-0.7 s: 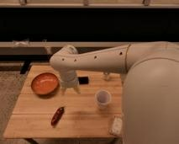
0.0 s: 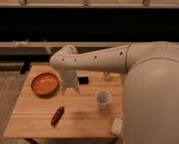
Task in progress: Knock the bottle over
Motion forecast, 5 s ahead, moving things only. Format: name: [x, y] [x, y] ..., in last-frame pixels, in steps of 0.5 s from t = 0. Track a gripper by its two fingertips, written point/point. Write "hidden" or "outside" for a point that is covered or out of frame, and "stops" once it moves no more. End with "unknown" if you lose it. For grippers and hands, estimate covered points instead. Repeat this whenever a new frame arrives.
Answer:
robot's right gripper: [63, 94]/[80, 92] [63, 94]/[81, 92] [63, 94]/[81, 92] [63, 94]/[80, 92] [67, 82]/[85, 81] [71, 75]/[89, 74] [71, 75]/[89, 74] [75, 72]/[92, 71] [85, 63]/[101, 62] [93, 60]/[108, 59] [96, 60]/[111, 60]

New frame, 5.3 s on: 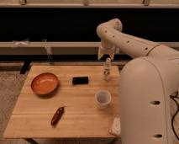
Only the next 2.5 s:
small white bottle: [107, 70] [107, 70] [107, 70] [104, 70] [94, 71] [82, 73]
robot's right gripper: [98, 58]/[113, 59] [101, 58]/[115, 58] [99, 62]/[113, 62] [96, 64]/[109, 64] [90, 67]/[103, 66] [86, 68]/[100, 67]

